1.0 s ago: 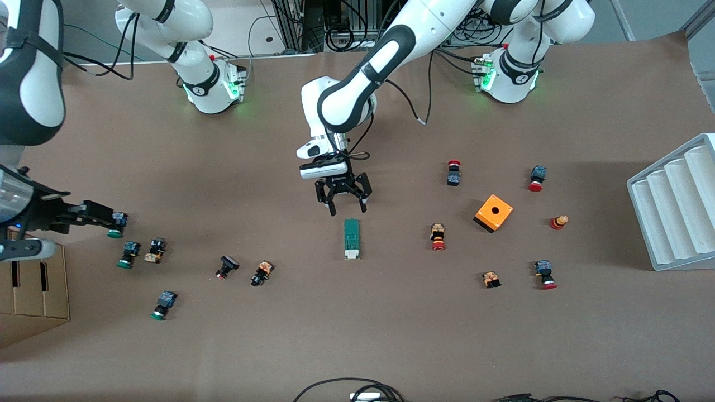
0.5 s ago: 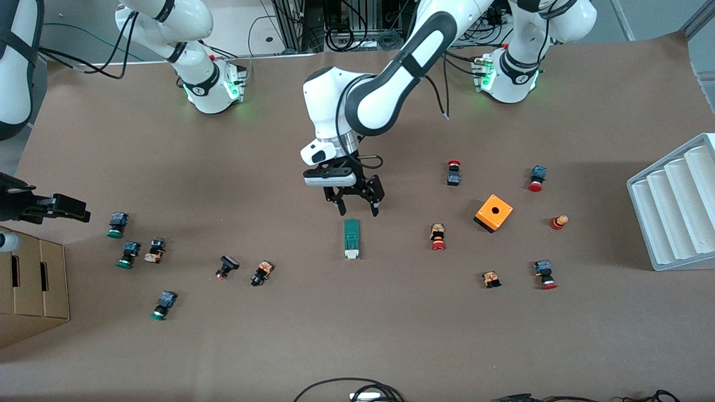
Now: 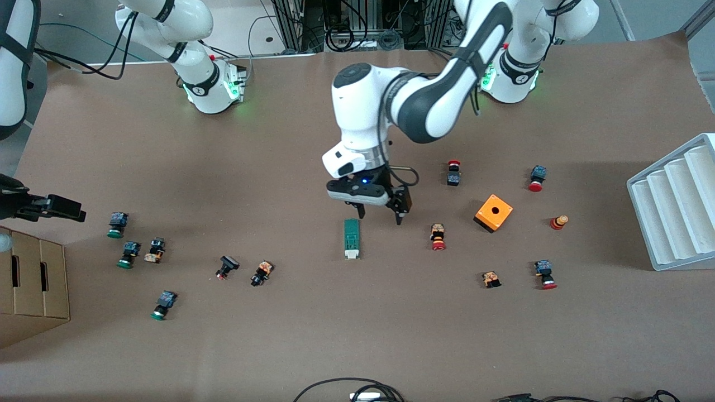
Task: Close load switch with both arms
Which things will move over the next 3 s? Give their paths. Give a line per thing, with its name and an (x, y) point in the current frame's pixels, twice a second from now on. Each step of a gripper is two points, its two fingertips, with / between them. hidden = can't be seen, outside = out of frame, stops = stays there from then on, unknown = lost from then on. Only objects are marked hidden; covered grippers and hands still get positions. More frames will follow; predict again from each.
robot's left gripper: (363, 218)/(397, 223) (402, 216)/(441, 225) (455, 217)/(496, 228) (506, 220)/(550, 228) (536, 215)/(581, 220) (570, 211)/(616, 213) (579, 190)/(625, 190)
robot's right gripper: (40, 217)/(82, 218) (47, 216)/(88, 217) (57, 197)/(98, 197) (59, 192)/(99, 196) stops

